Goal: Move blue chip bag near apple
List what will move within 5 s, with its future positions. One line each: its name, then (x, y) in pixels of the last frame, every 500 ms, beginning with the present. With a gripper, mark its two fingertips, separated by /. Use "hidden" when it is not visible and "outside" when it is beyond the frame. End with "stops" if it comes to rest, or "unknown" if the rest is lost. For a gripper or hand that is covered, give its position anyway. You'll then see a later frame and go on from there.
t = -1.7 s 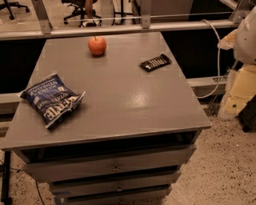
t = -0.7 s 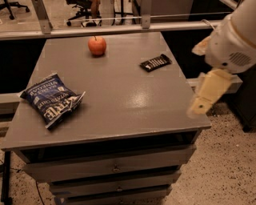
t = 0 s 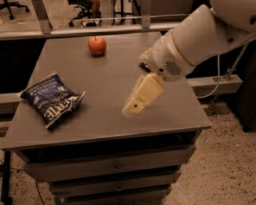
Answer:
blue chip bag: (52, 100) (52, 100) (52, 100) (52, 100) (52, 100) (52, 100) (50, 99) (48, 98) (54, 94) (69, 86) (95, 76)
robot gripper: (126, 114)/(140, 58) (125, 112)/(139, 57) (107, 113)/(122, 59) (81, 114)/(98, 62) (58, 117)/(78, 69) (47, 118)/(69, 75) (42, 116)/(62, 81) (42, 112)/(56, 87) (49, 104)/(58, 88) (64, 93)/(69, 84) (92, 82)/(97, 72)

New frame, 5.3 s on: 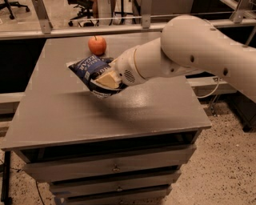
blue chip bag: (98, 75) (100, 69) (115, 55) (126, 41) (130, 33) (126, 34) (124, 37) (120, 39) (115, 44) (109, 49) (110, 50)
red apple: (97, 46) (97, 46) (97, 46) (97, 46) (97, 46) (97, 46) (97, 46) (96, 46) (93, 45) (76, 55) (68, 67)
robot gripper: (96, 81)/(100, 72) (97, 75)/(102, 66) (111, 61)/(116, 52) (123, 45)/(126, 38) (126, 36)/(129, 29) (123, 36)/(126, 29) (120, 38)/(124, 32) (117, 39)/(121, 32) (112, 41)/(118, 33) (105, 47)/(123, 32) (107, 48)/(129, 31)

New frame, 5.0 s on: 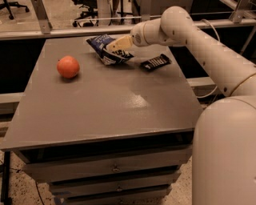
red apple: (68, 67) (60, 72) (52, 76) (69, 72) (87, 65) (78, 68) (70, 72) (79, 72) (82, 76) (78, 74) (74, 71)
robot gripper: (107, 48)/(129, 31) (112, 50)/(136, 32) (116, 52)/(142, 33) (120, 58)/(150, 36) (122, 64)/(156, 40) (120, 72)/(154, 45) (118, 80)/(151, 50) (117, 78)/(149, 49) (113, 74)/(144, 44) (113, 72)/(142, 41) (113, 70)/(140, 38)

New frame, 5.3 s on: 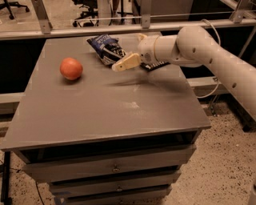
blue chip bag: (110, 50) (109, 50) (108, 50) (106, 50) (102, 51) (95, 55) (92, 59) (93, 60) (94, 60) (94, 62) (95, 62)
red apple: (71, 69) (68, 68) (65, 66) (65, 66) (67, 68) (72, 70) (76, 71) (71, 69) (72, 70) (71, 71) (71, 72)
robot gripper: (113, 68)/(138, 36) (111, 64)/(130, 39) (109, 60)/(122, 42) (108, 57)/(116, 45) (107, 57)/(113, 48) (101, 60)/(108, 51) (98, 62)/(105, 53) (99, 63)/(106, 54) (100, 64)/(106, 55) (97, 69)/(108, 54) (100, 77)/(120, 47)

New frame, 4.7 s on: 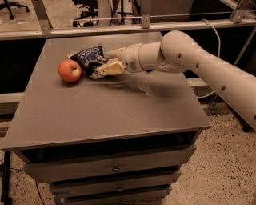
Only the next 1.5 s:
robot gripper: (96, 71)/(108, 54) (105, 76)/(126, 44) (122, 70)/(146, 36) (146, 64)/(172, 32)

